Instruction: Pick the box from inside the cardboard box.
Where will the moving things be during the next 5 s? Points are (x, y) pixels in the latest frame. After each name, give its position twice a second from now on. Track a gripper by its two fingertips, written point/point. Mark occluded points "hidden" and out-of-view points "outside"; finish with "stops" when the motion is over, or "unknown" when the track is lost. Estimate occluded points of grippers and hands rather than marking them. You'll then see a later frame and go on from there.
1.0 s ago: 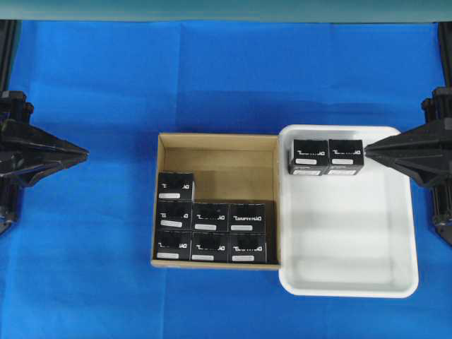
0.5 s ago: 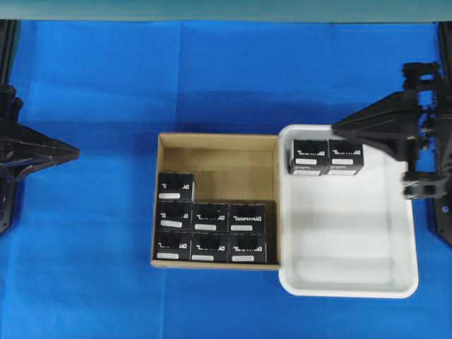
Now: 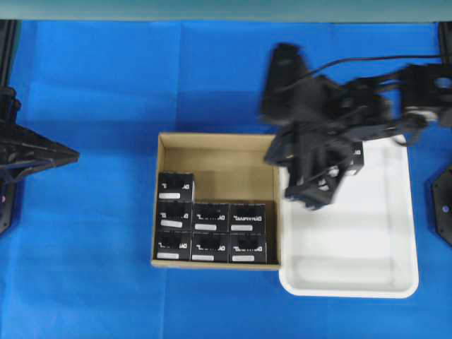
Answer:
small black box with white label: (176, 186) (176, 186) (176, 186) (176, 186) (176, 186) (176, 186) (176, 185) (176, 183) (177, 180) (178, 175) (179, 174)
robot's left gripper: (60, 145)/(60, 145) (59, 154)/(59, 154) stops
robot's right gripper: (266, 164)/(266, 163) (213, 172)/(213, 169) (186, 180)/(185, 171) (177, 202)/(174, 156) (174, 205)/(170, 161) (167, 205)/(164, 162) (168, 208)/(167, 166) (180, 200)/(180, 160) (174, 201)/(174, 160) (172, 187)/(174, 146) (172, 189)/(174, 149)

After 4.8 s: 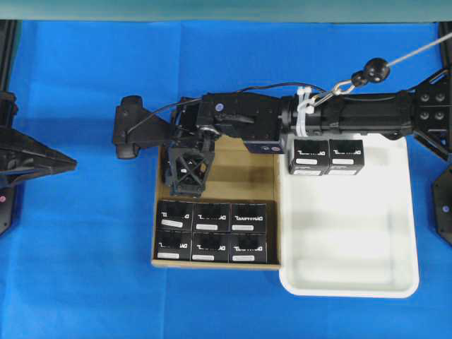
small black box with white label: (179, 172) (178, 177) (179, 179) (183, 163) (192, 151) (245, 166) (298, 182) (317, 190) (312, 194) (310, 192) (308, 190)
robot's right gripper: (172, 186)/(174, 146) (174, 193)/(174, 153) (175, 194)/(176, 158) (172, 184)/(175, 157) (183, 165)/(186, 134) (258, 179)/(261, 145) (304, 201)/(308, 169) (312, 209)/(314, 179) (306, 215)/(306, 186) (302, 209)/(303, 181) (301, 208)/(302, 181)

